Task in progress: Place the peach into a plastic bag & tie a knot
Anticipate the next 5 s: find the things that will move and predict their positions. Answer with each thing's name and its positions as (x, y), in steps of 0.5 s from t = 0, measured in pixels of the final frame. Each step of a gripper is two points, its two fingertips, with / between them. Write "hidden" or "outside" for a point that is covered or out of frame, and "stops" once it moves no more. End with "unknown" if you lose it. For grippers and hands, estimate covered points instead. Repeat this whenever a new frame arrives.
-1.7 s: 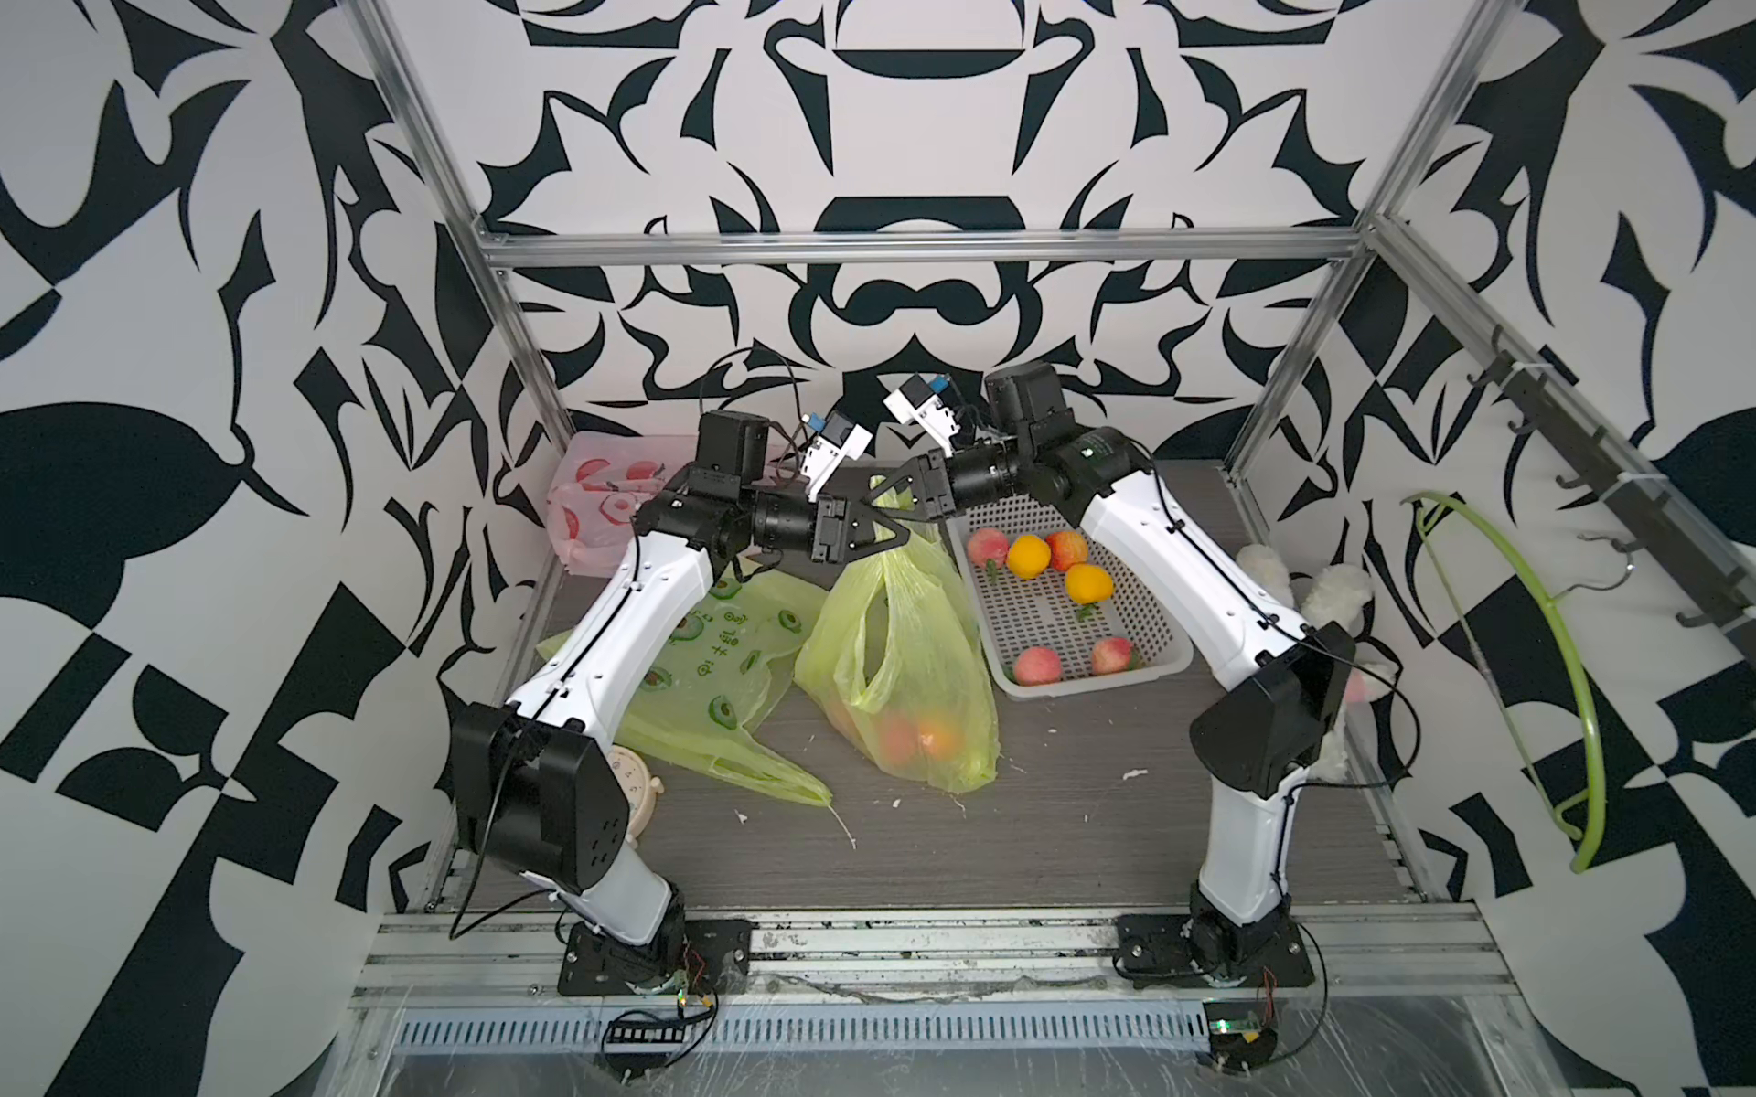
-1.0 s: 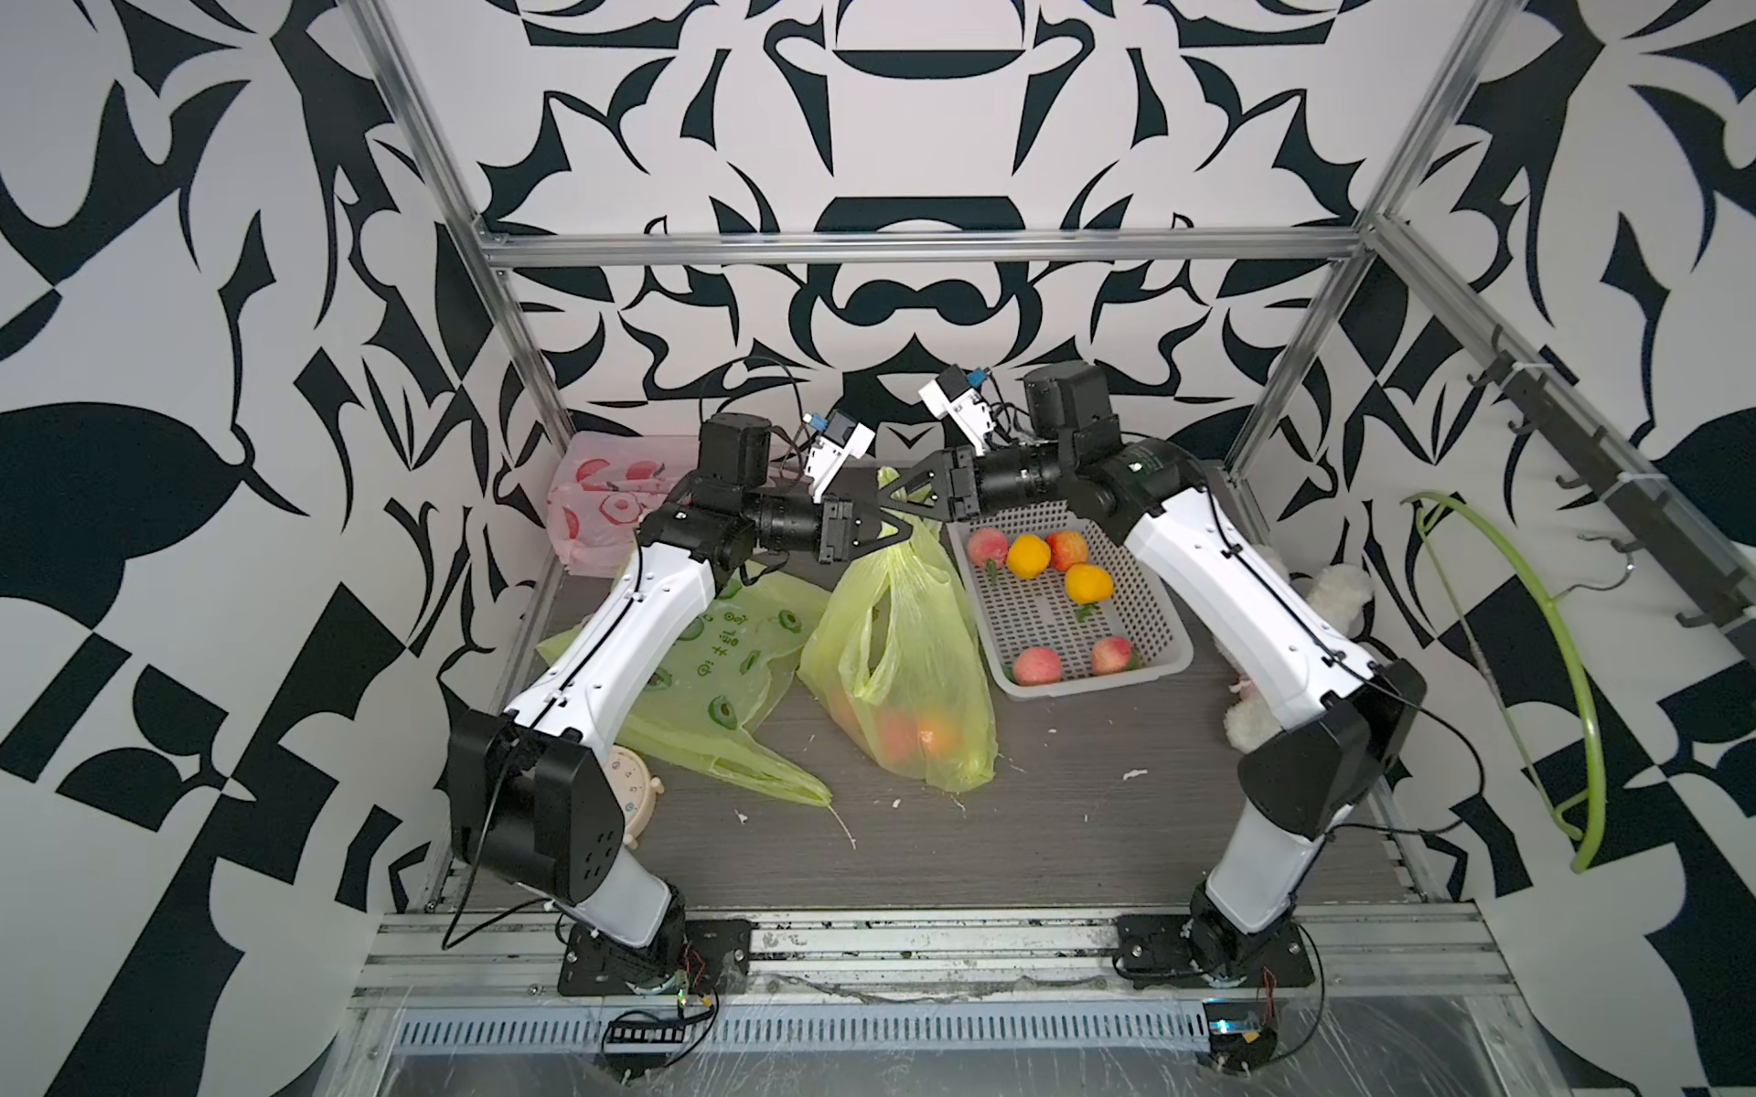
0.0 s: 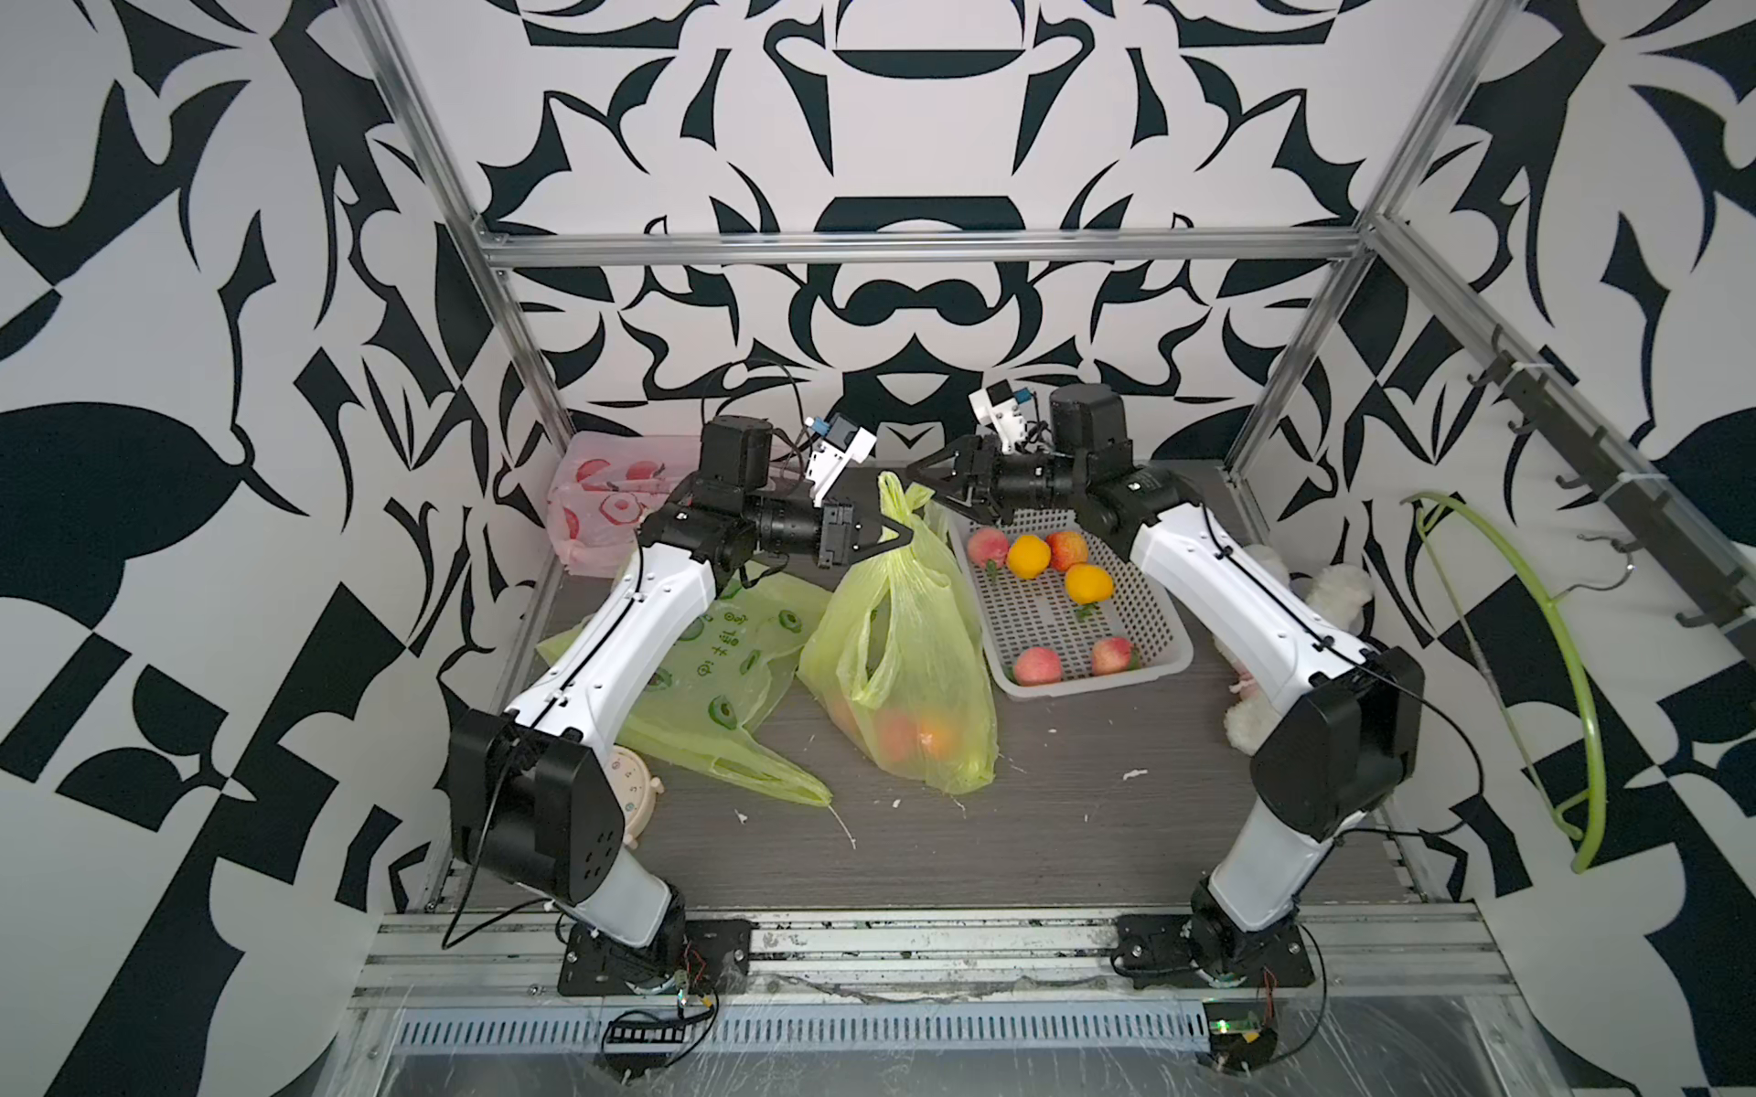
yellow-green plastic bag with fruit: (900, 661) (900, 661) (900, 661) (902, 661) (905, 661) (905, 667) (904, 672) (902, 678) (898, 691) stops
left gripper: (914, 529)/(914, 538) (914, 532)/(914, 540) (914, 537)/(914, 545) (914, 540)/(914, 548) (914, 543)/(914, 551) (913, 538)/(913, 546) (903, 539)/(903, 549) (894, 542)/(894, 553) (888, 566)/(888, 574) (891, 577)/(891, 585) (896, 579)/(896, 587)
right gripper: (908, 469)/(916, 485) (915, 474)/(921, 485) (921, 460)/(927, 471) (939, 454)/(942, 463) (952, 444)/(955, 453) (963, 521)/(963, 530) (918, 568)/(919, 576) (875, 612)/(878, 620) stops

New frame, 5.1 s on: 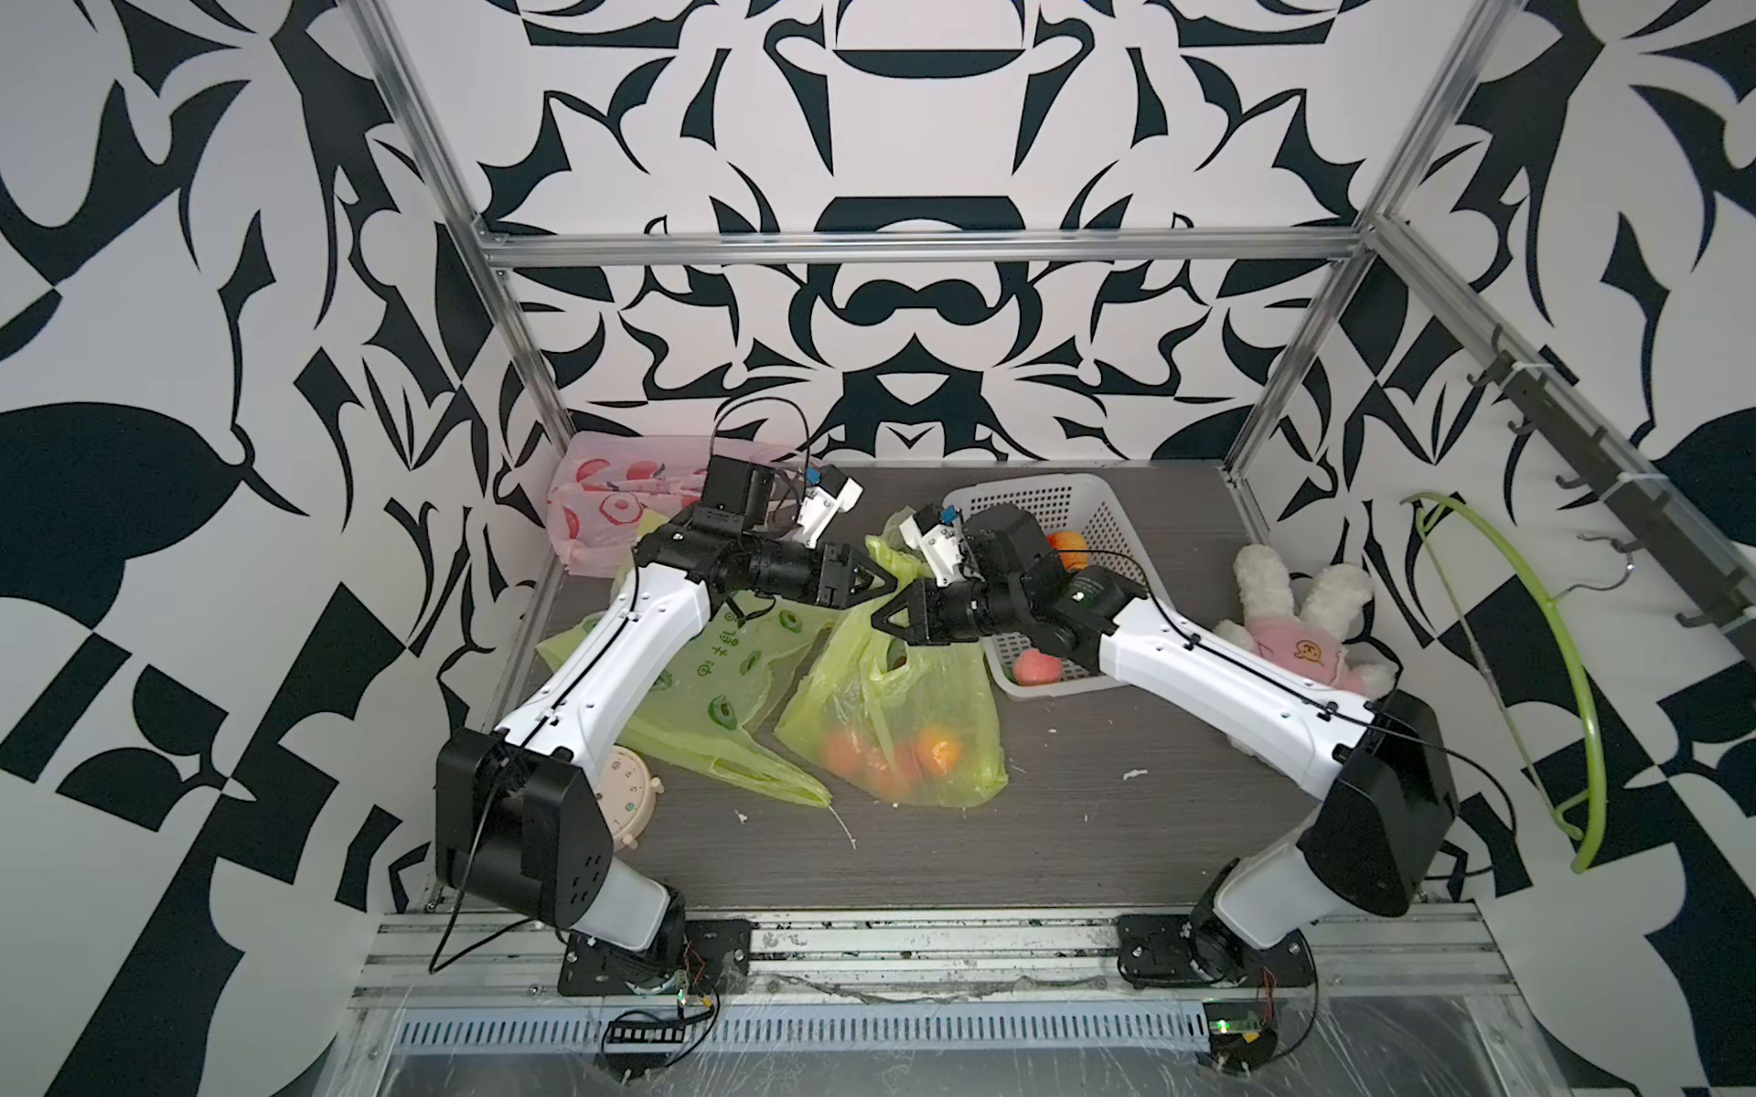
left gripper: (897, 579)/(897, 587) (900, 568)/(900, 576) (907, 571)/(907, 579) (924, 575)/(924, 583) (932, 579)/(932, 587) (932, 580)/(932, 588) (928, 579)/(928, 588) (922, 581)/(922, 589) (914, 598)/(914, 606) (910, 617)/(910, 625) (911, 620)/(911, 629)
right gripper: (870, 617)/(873, 625) (869, 618)/(872, 627) (898, 596)/(901, 604) (910, 564)/(915, 575) (917, 559)/(922, 568) (917, 567)/(922, 577) (910, 583)/(915, 594) (902, 605)/(907, 616) (902, 607)/(907, 618) (904, 593)/(907, 604) (899, 590)/(902, 601)

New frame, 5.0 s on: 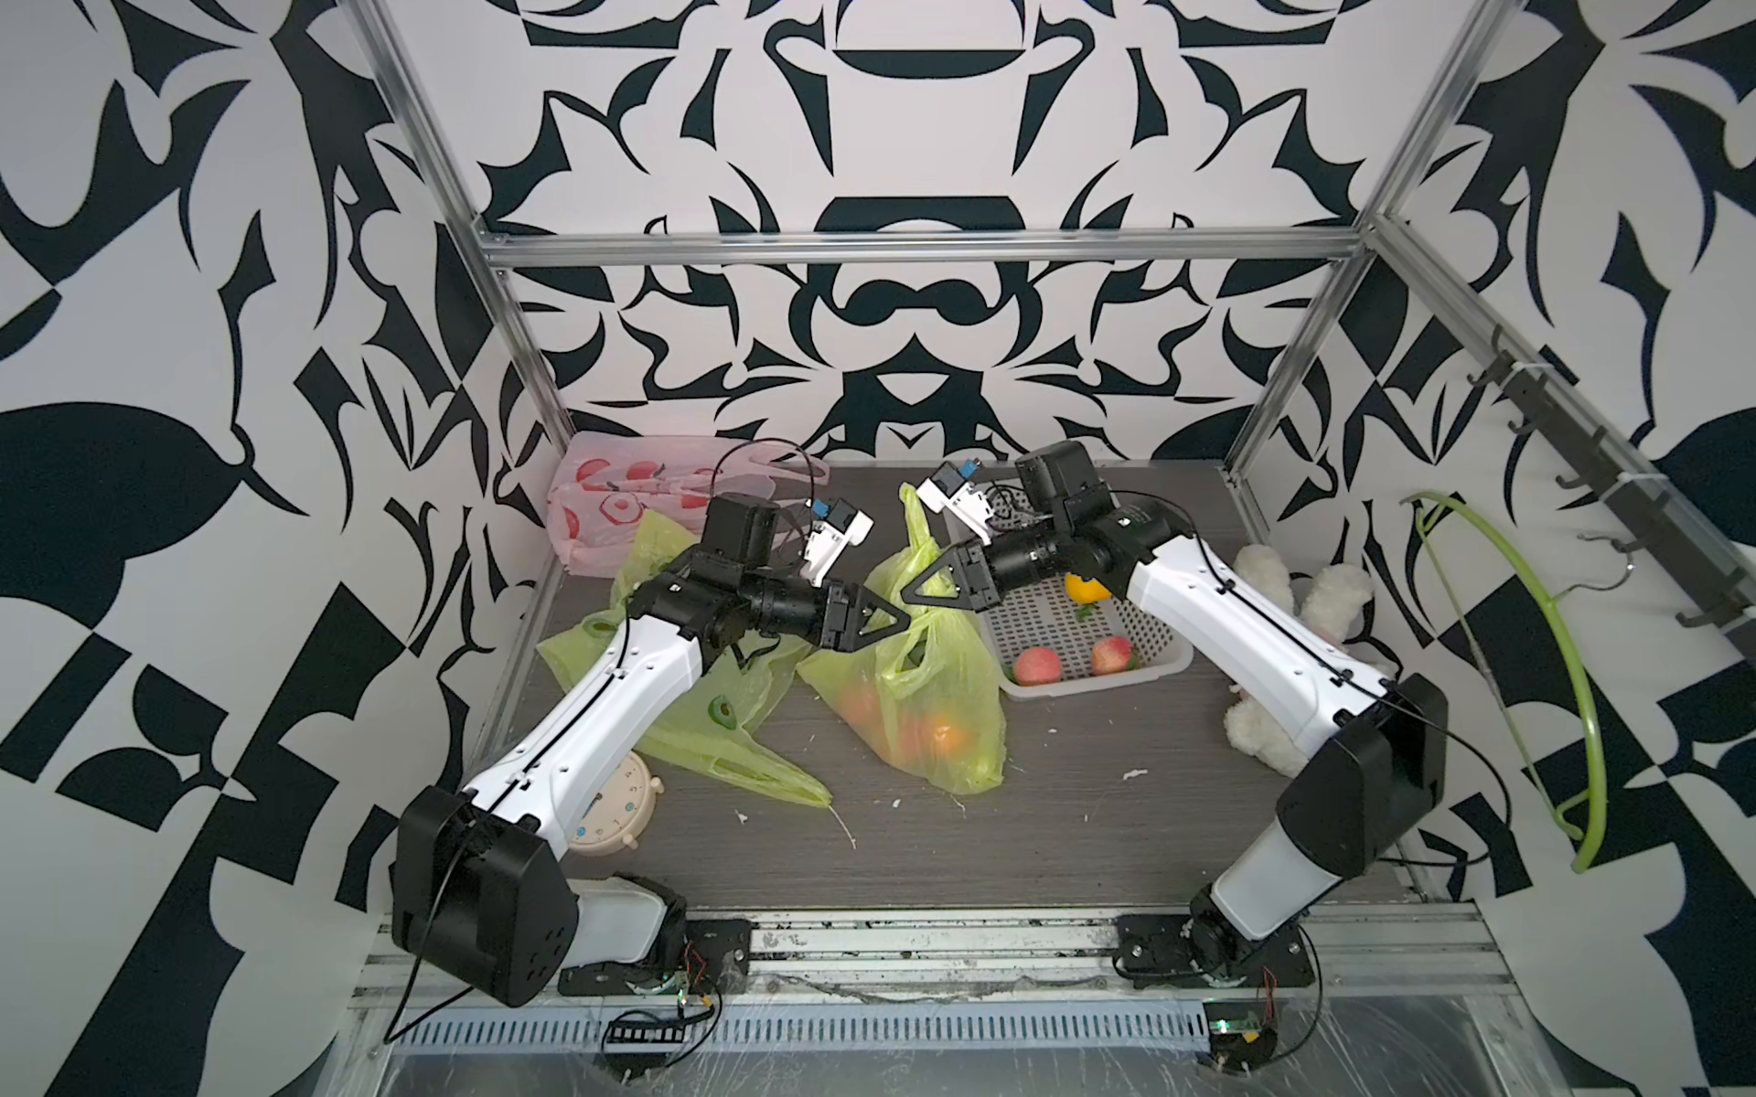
yellow-green plastic bag with fruit: (914, 672) (905, 672) (900, 664) (916, 666) (905, 659) (892, 650) (889, 655) (908, 666) (904, 635) (900, 635) (896, 655)
left gripper: (911, 620)/(911, 628) (905, 628)/(905, 636) (903, 631)/(903, 639) (916, 634)/(916, 642) (891, 614)/(891, 622) (864, 595)/(864, 603) (870, 606)/(870, 614) (900, 634)/(900, 642) (894, 637)/(892, 648) (888, 631)/(885, 642) (882, 619)/(879, 628)
right gripper: (900, 590)/(903, 601) (892, 590)/(895, 601) (892, 581)/(895, 592) (892, 581)/(895, 592) (898, 595)/(900, 606) (905, 609)/(911, 620) (916, 601)/(919, 612) (925, 562)/(927, 576) (913, 548)/(916, 570) (902, 556)/(906, 577) (893, 577)/(897, 593)

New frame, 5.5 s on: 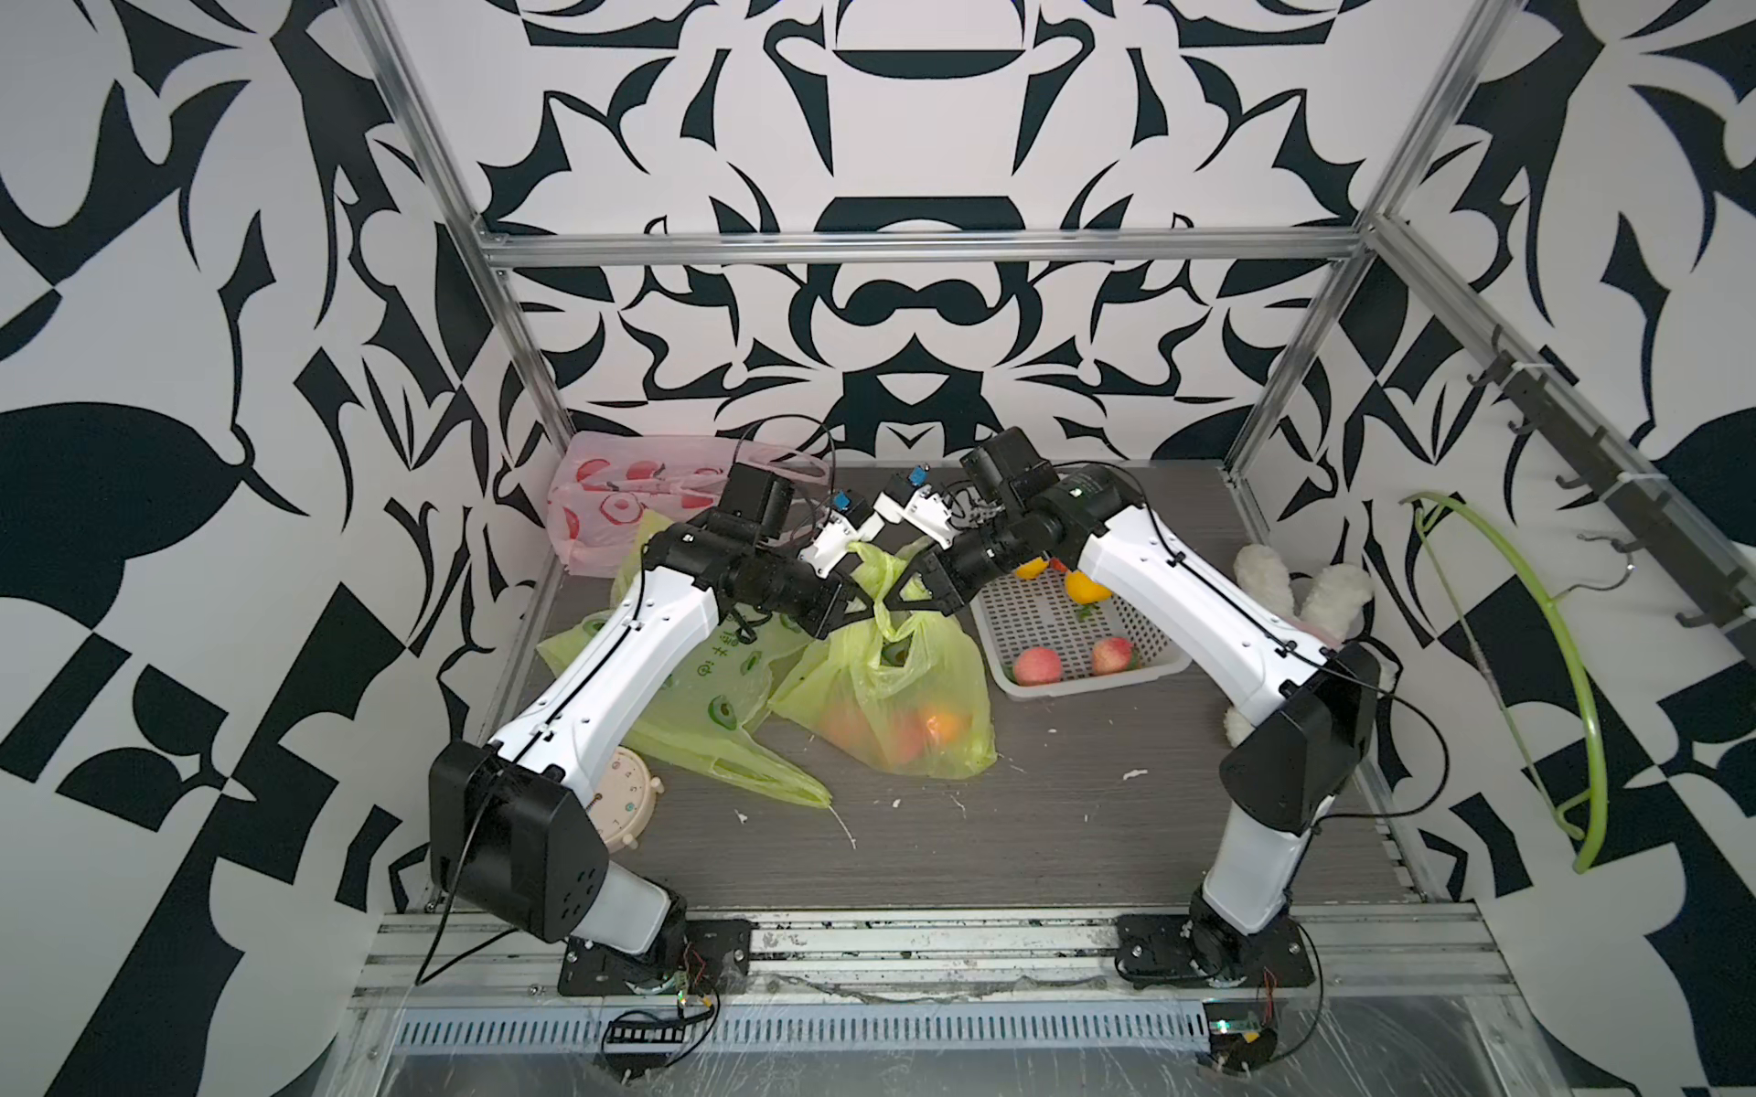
yellow-green plastic bag with fruit: (892, 675) (870, 675) (908, 666) (895, 634) (879, 602) (867, 607) (866, 629) (875, 634) stops
left gripper: (875, 606)/(873, 614) (859, 603)/(856, 612) (897, 631)/(897, 639) (925, 612)/(925, 620) (899, 637)/(897, 649) (855, 612)/(851, 627) (830, 577)/(826, 591) (848, 583)/(846, 594) (856, 594)/(855, 603) (864, 605)/(864, 613) (875, 607)/(875, 616)
right gripper: (883, 598)/(889, 609) (886, 587)/(892, 601) (908, 568)/(914, 584) (903, 535)/(905, 562) (895, 511)/(899, 537) (890, 510)/(896, 535) (890, 521)/(896, 545) stops

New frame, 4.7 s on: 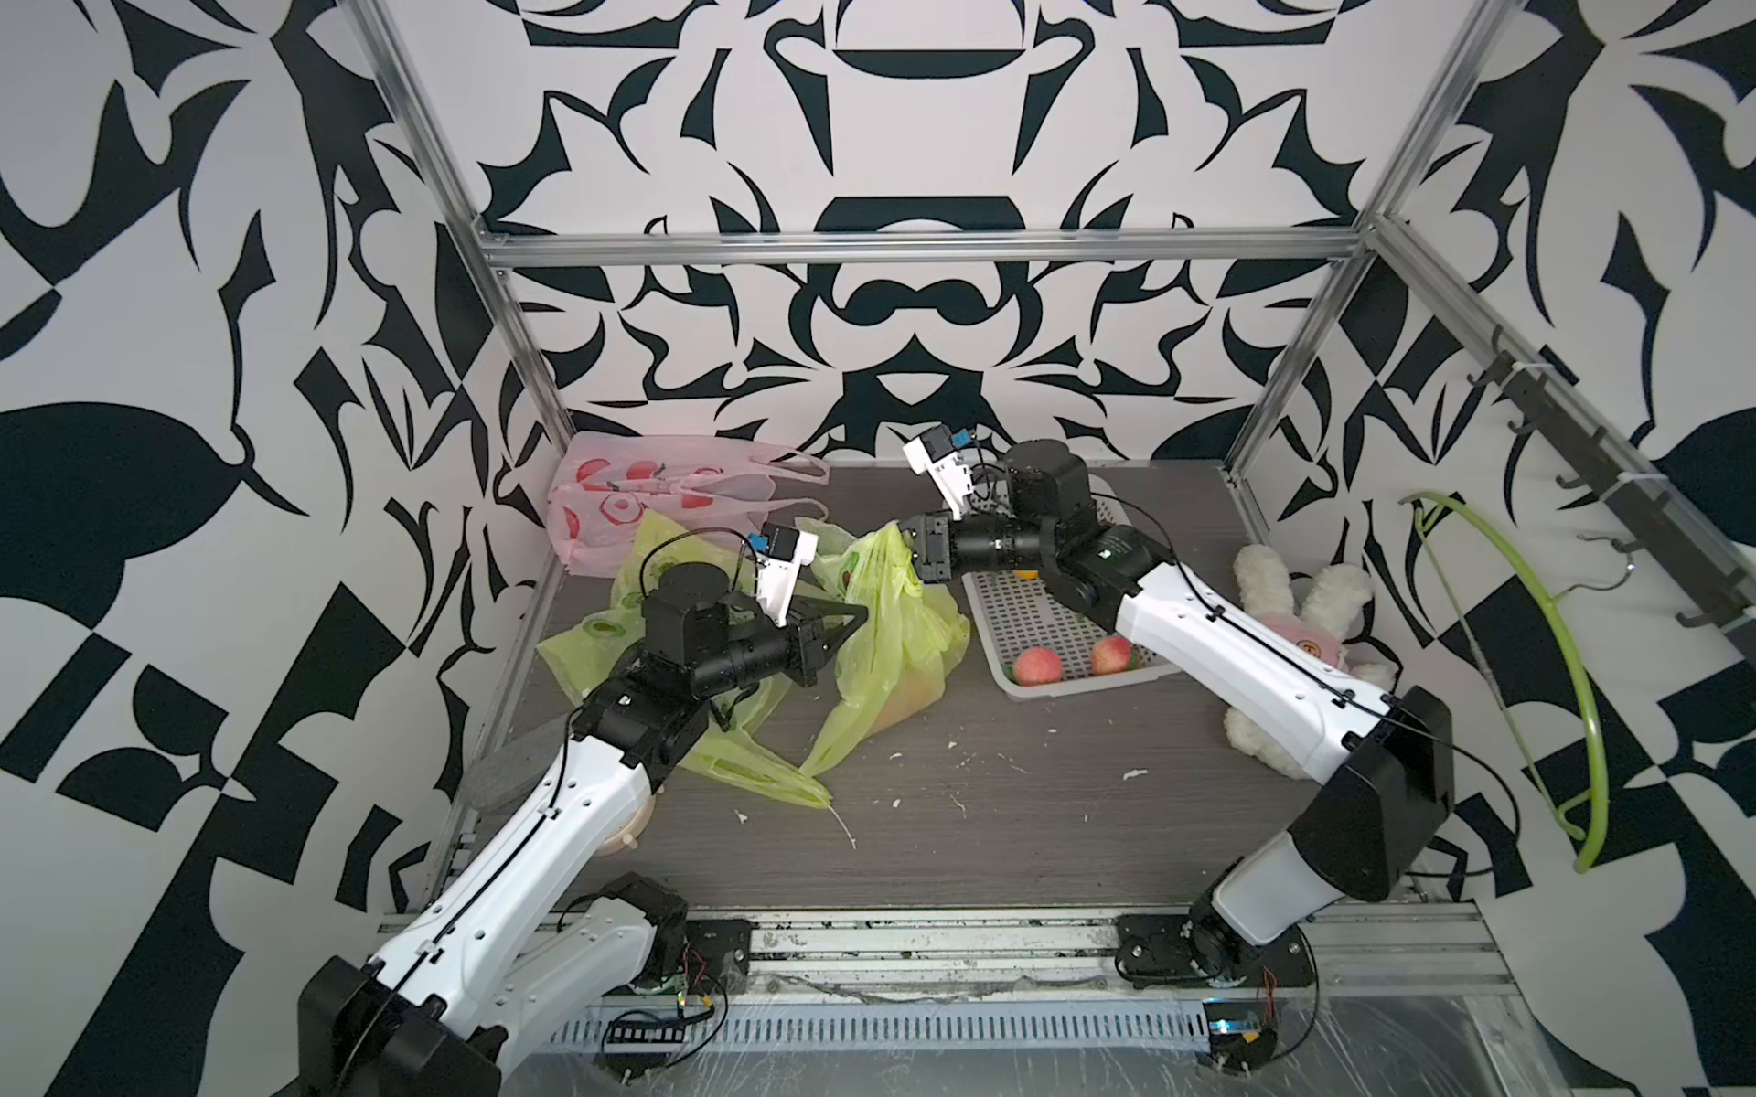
yellow-green plastic bag with fruit: (886, 634) (880, 635) (879, 622) (886, 588) (876, 594) (897, 603) (912, 607) (896, 617) (880, 625) stops
left gripper: (867, 609)/(867, 617) (880, 606)/(880, 615) (882, 616)/(882, 627) (848, 631)/(857, 646) (786, 563)/(826, 590) (855, 548)/(864, 560) (874, 562)/(875, 579) (868, 573)/(871, 591) (848, 580)/(859, 600) (817, 551)/(830, 575) (810, 505)/(807, 529)
right gripper: (897, 532)/(900, 557) (894, 529)/(897, 550) (901, 513)/(903, 533) (925, 480)/(922, 502) (924, 482)/(921, 504) (924, 488)/(921, 510) (911, 496)/(910, 517) stops

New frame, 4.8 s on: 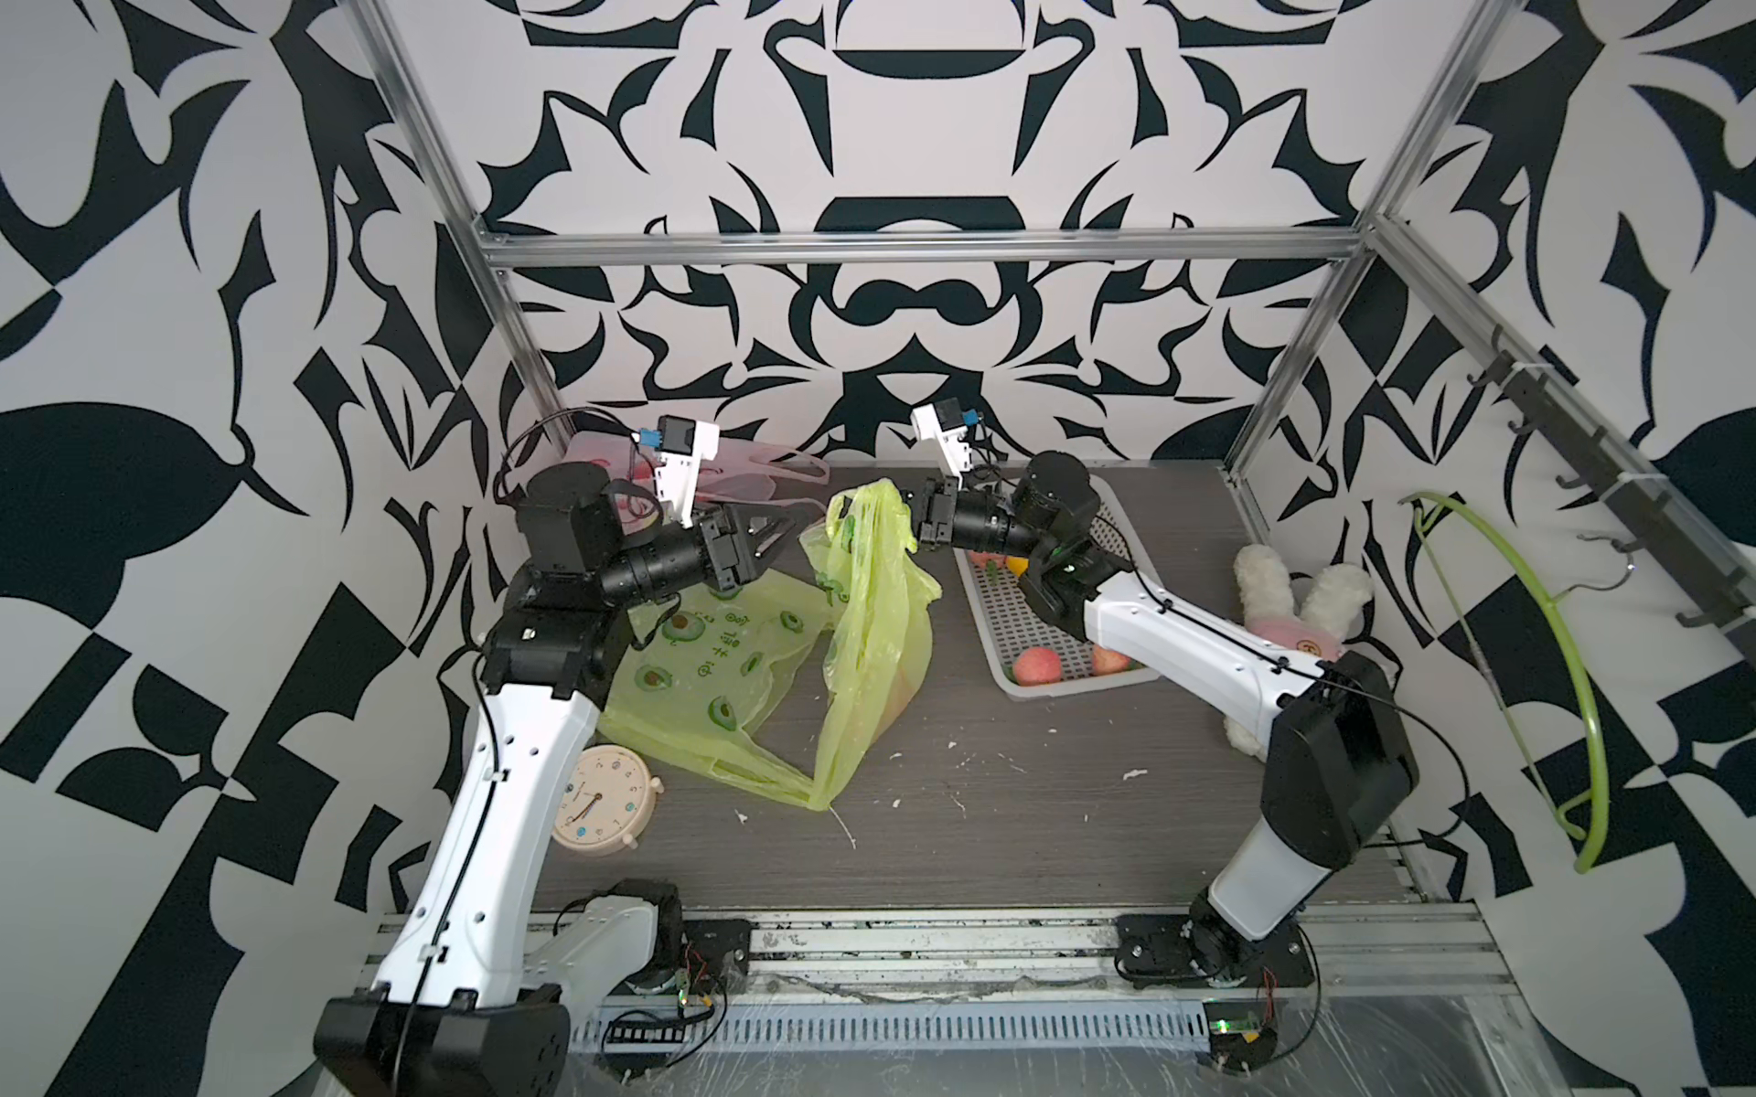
yellow-green plastic bag with fruit: (870, 623) (868, 624) (866, 625) (865, 633) (870, 671) (871, 683) (870, 680) (872, 680) (862, 669) (848, 649) (851, 562)
left gripper: (807, 505)/(804, 529) (815, 505)/(813, 527) (822, 505)/(822, 525) (830, 514)/(830, 531) (835, 558)/(835, 569) (835, 575)/(835, 583) (831, 573)/(831, 581) (831, 573)/(831, 581) (814, 540)/(814, 548) (759, 512)/(759, 521) (735, 421)/(737, 430)
right gripper: (900, 499)/(900, 521) (896, 500)/(896, 522) (892, 501)/(892, 523) (890, 514)/(891, 534) (897, 574)/(899, 588) (890, 618)/(893, 628) (874, 648)/(877, 656) (859, 620)/(862, 628) (887, 627)/(889, 636) (949, 646)/(952, 654) (976, 566)/(977, 574)

